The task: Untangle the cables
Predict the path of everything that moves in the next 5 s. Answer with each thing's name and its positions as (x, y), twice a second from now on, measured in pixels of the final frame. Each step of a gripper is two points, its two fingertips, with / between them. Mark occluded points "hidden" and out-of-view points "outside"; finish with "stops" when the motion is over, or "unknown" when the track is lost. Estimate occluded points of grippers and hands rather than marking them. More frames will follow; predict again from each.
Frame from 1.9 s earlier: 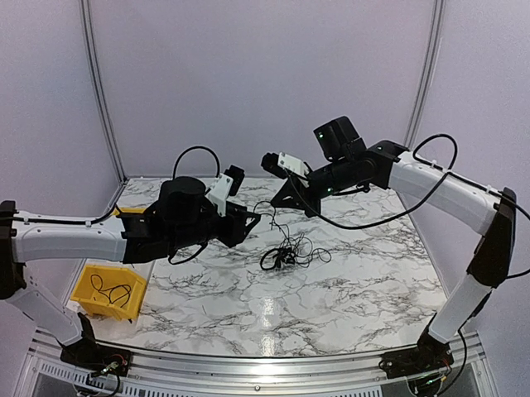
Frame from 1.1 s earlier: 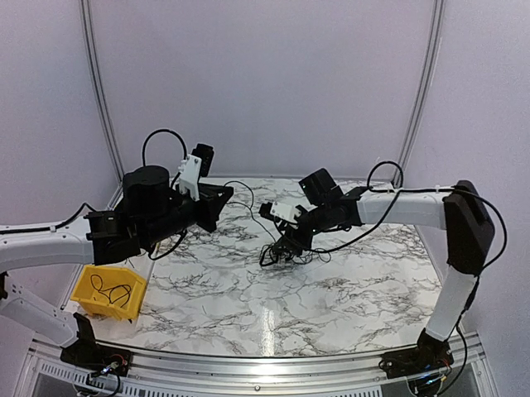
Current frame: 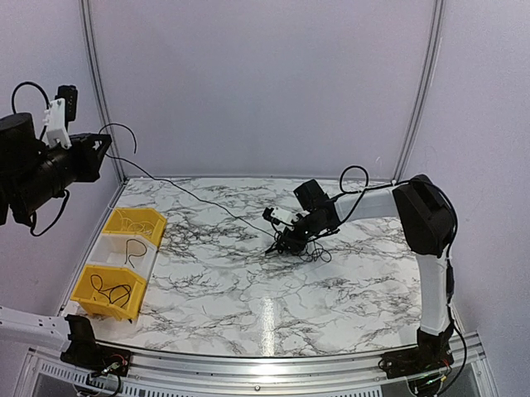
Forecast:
thin black cable: (204, 201) (191, 223) (186, 243) (184, 217) (181, 191) (76, 194) (88, 245) (105, 274) (109, 284) (110, 289) (111, 289)
thick flat black cable: (283, 246) (282, 245) (280, 244) (276, 246) (272, 247) (283, 241) stops
robot's left gripper: (109, 138)/(109, 138) (94, 180)/(94, 180) (90, 215)/(90, 215) (69, 178)/(69, 178) (96, 104)/(96, 104) (33, 96)/(33, 96) (46, 168)/(46, 168) (94, 228)/(94, 228) (103, 269)/(103, 269) (108, 278)/(108, 278) (103, 285)/(119, 290)
robot's right gripper: (279, 247)/(284, 239) (283, 227)/(291, 212) (299, 223)/(309, 202) (291, 236)/(299, 216) (273, 252)/(277, 243) (286, 243)/(291, 235) (285, 244)/(291, 235) (288, 248)/(295, 237) (289, 244)/(296, 231) (287, 250)/(293, 237) (286, 252)/(292, 238)

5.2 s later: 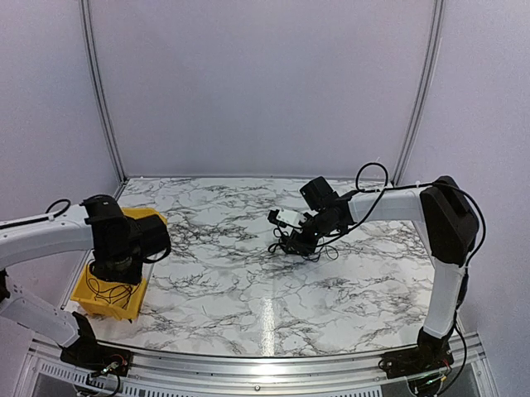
robot's left gripper: (110, 273)/(128, 276) (113, 247)/(135, 248) (137, 268)/(149, 271) (142, 275)/(148, 276) (139, 270)/(139, 270) (135, 274)/(138, 274) (131, 284)/(141, 288) (134, 286)/(142, 290) (142, 289)/(149, 293) (141, 287)/(145, 290) (138, 278)/(138, 278)
robot's right gripper: (286, 252)/(292, 239) (286, 253)/(291, 239) (286, 253)/(291, 240) (285, 254)/(290, 241) (285, 258)/(290, 245) (285, 259)/(290, 247) (285, 263)/(290, 250) stops

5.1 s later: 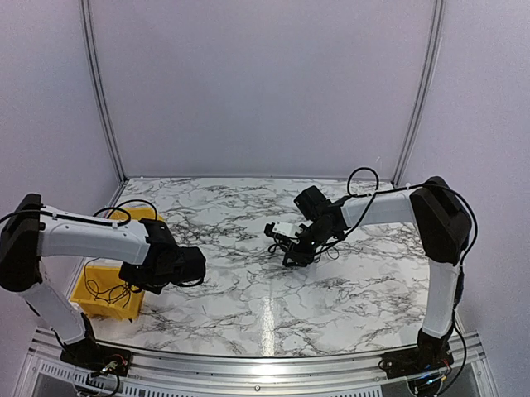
robot's left gripper: (134, 273)/(134, 273) (119, 279)/(119, 279) (112, 293)/(112, 293) (121, 252)/(121, 252) (117, 250)/(117, 250) (103, 266)/(103, 266) (106, 285)/(115, 285) (113, 247)/(132, 246) (115, 234)/(141, 237) (187, 230)/(210, 233) (192, 232)/(215, 233)
robot's right gripper: (285, 265)/(289, 252) (284, 267)/(289, 255) (282, 267)/(286, 255) (282, 267)/(286, 255) (278, 267)/(282, 255) (276, 268)/(280, 256) (276, 268)/(279, 256) (276, 268)/(279, 256) (292, 247)/(296, 237) (293, 218)/(300, 207) (275, 236)/(278, 231)

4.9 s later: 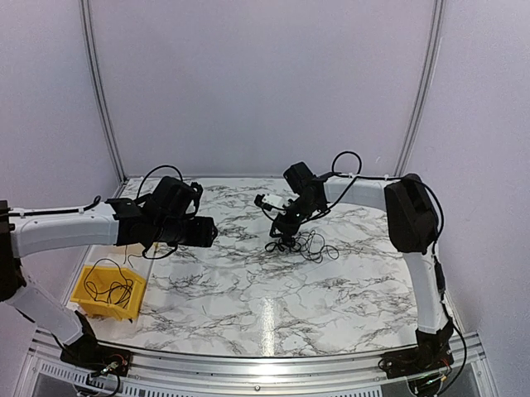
thick flat black cable: (283, 242) (281, 217) (278, 199) (266, 225) (271, 211) (278, 195) (282, 205) (284, 225) (281, 226) (251, 224) (187, 234)
robot's left gripper: (194, 232)/(217, 233) (193, 233)/(215, 234) (202, 221)/(224, 226) (231, 217)/(251, 219) (261, 204)/(278, 204) (276, 231)/(285, 231) (256, 253)/(269, 254) (246, 243)/(264, 252) (276, 235)/(288, 244) (246, 216)/(247, 216) (167, 191)/(167, 191)
robot's right gripper: (273, 235)/(278, 227) (275, 221)/(275, 220) (273, 173)/(274, 172) (268, 193)/(268, 192) (270, 187)/(270, 186) (290, 137)/(289, 136) (306, 133)/(306, 132) (299, 160)/(299, 159) (296, 159)/(296, 158) (308, 182)/(308, 181) (276, 273)/(276, 268)

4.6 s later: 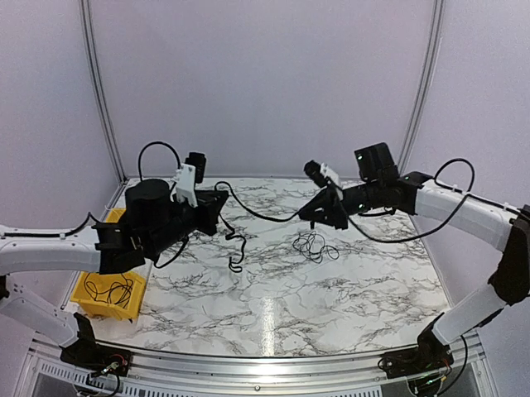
thick flat black cable: (244, 224) (172, 237) (108, 253) (90, 268) (92, 277) (100, 288) stops
thin black cable: (314, 247) (314, 247) (314, 247) (314, 247) (314, 247) (314, 247) (314, 247) (314, 247) (313, 247) (281, 251) (261, 239)
robot's left gripper: (226, 195)/(226, 195) (144, 197)/(144, 197) (86, 228)/(86, 228) (67, 243)/(67, 242) (70, 258)/(72, 256) (67, 254)/(76, 246) (117, 227)/(141, 226) (184, 232)/(210, 236) (212, 230)/(237, 234) (244, 216)/(269, 223) (249, 220)/(273, 225)
robot's right gripper: (299, 217)/(300, 214) (276, 272)/(276, 267) (277, 275)/(277, 269) (278, 275)/(278, 270) (278, 275)/(278, 270) (278, 275)/(278, 270) (307, 229)/(309, 226) (321, 236)/(325, 232) (321, 239)/(321, 238) (290, 222)/(290, 222) (276, 216)/(276, 215)

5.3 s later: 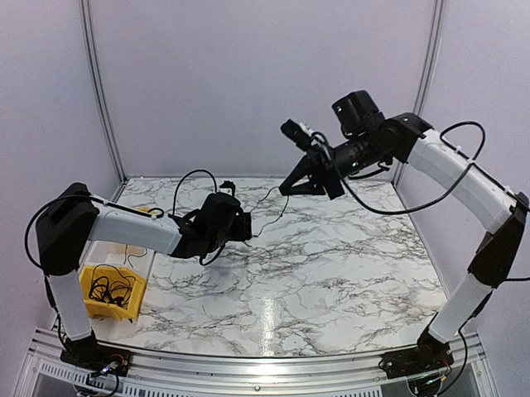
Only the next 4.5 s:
thin black cable: (254, 225) (262, 199) (297, 172) (323, 145) (357, 139) (340, 176) (290, 224) (281, 244) (278, 246) (262, 239)
robot's left gripper: (227, 219)/(250, 220) (211, 234)/(234, 235) (196, 242)/(220, 243) (194, 242)/(217, 244) (190, 256)/(212, 260) (196, 222)/(218, 227) (228, 192)/(245, 202) (260, 205)/(275, 219) (266, 210)/(272, 214) (239, 194)/(239, 194)
robot's right gripper: (283, 190)/(283, 190) (308, 158)/(308, 158) (352, 89)/(352, 89) (339, 117)/(339, 116) (409, 62)/(409, 62) (360, 129)/(360, 129) (305, 181)/(305, 181) (286, 198)/(286, 198) (282, 198)/(282, 198) (304, 212)/(306, 205)

